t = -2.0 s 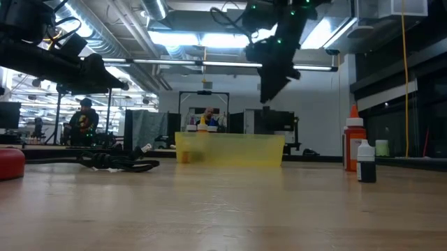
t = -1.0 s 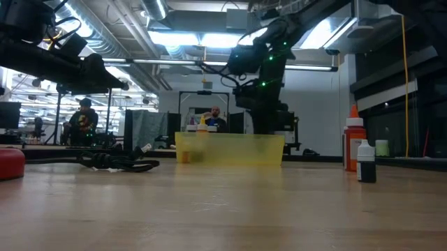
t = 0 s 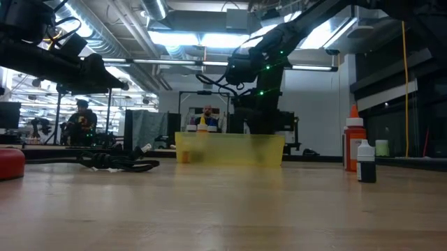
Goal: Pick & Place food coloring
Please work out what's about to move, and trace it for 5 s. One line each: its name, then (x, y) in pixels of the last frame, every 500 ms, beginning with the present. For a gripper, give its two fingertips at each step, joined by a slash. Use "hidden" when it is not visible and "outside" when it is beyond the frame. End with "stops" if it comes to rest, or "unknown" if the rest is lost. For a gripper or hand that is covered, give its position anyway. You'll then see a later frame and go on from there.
robot's right gripper: (255, 149)/(261, 148) (253, 112)/(262, 113) (260, 76)/(272, 82) (311, 46)/(316, 59) (366, 37)/(372, 54) outside outside outside outside outside (435, 98)/(433, 100)

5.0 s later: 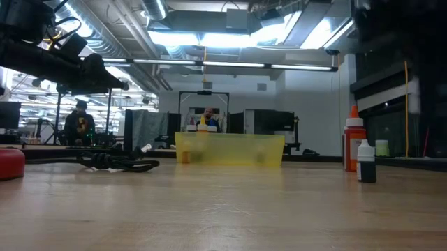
small dark food coloring bottle: (420, 100) (328, 98) (262, 109) (248, 137) (249, 151) (249, 153) stops
robot's right gripper: (435, 98)/(433, 100) (319, 72)/(321, 75) (257, 95)/(260, 96) (249, 131)/(251, 130) (248, 149)/(250, 148) (249, 153)/(251, 152) (248, 144)/(253, 143) (255, 97)/(264, 98) (280, 70)/(294, 77) (365, 48)/(376, 65) outside

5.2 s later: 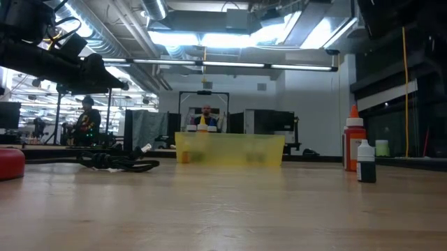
small dark food coloring bottle: hidden hidden hidden hidden (416, 90) (333, 45) (288, 69) (265, 103) (258, 130) (256, 148) (256, 155)
robot's right gripper: outside outside outside outside (427, 68)/(422, 72) (334, 29)/(333, 34) (289, 60)/(290, 62) (264, 96)/(266, 97) (255, 127)/(256, 128) (253, 142)/(255, 142) (254, 150)/(256, 150)

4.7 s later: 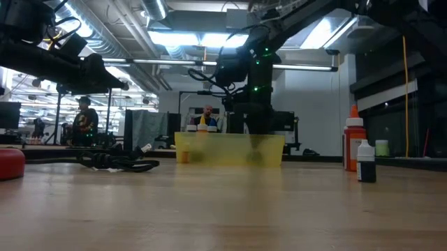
dark food coloring bottle with white cap: (366, 162) (366, 162) (366, 162) (366, 162) (366, 162) (366, 162) (366, 162) (366, 162) (364, 159) (343, 170) (333, 180)
robot's right gripper: (255, 148)/(256, 148) (253, 150)/(256, 150) (254, 131)/(257, 131) (256, 93)/(266, 96) (292, 87)/(308, 94) (344, 93)/(357, 102) (363, 145)/(374, 149) (359, 156)/(368, 158) (366, 146)/(368, 147) (332, 93)/(332, 94) (369, 83)/(366, 85)

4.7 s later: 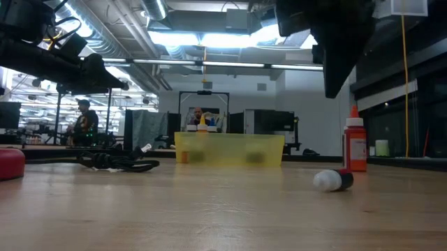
dark food coloring bottle with white cap: (334, 181) (332, 180) (332, 180) (332, 180) (332, 180) (333, 180) (333, 180) (339, 180) (342, 180) (343, 180) (352, 180)
robot's right gripper: (333, 92)/(332, 93) (409, 73)/(392, 81) (411, 61)/(377, 71) (366, 111)/(338, 111) (339, 156)/(294, 147) (344, 196)/(298, 182) (342, 198)/(300, 186) (343, 199)/(314, 191) (344, 199)/(325, 194) (354, 196)/(318, 187) (374, 161)/(334, 158)

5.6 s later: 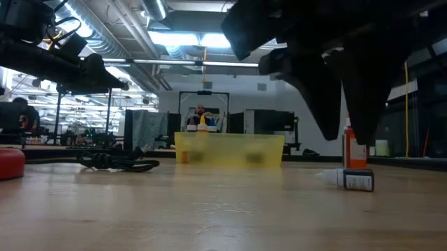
dark food coloring bottle with white cap: (346, 179) (347, 179) (347, 179) (348, 179) (353, 179) (358, 180) (362, 180) (367, 181) (382, 160) (381, 121) (337, 101)
robot's right gripper: (364, 139)/(334, 136) (320, 160)/(318, 151) (334, 165)/(334, 157) (320, 155)/(327, 149) (308, 161)/(323, 156) (342, 183)/(352, 175) (348, 183)/(357, 177) (347, 186)/(354, 182) (374, 169)/(375, 167) (389, 118)/(390, 118) (323, 92)/(326, 94)

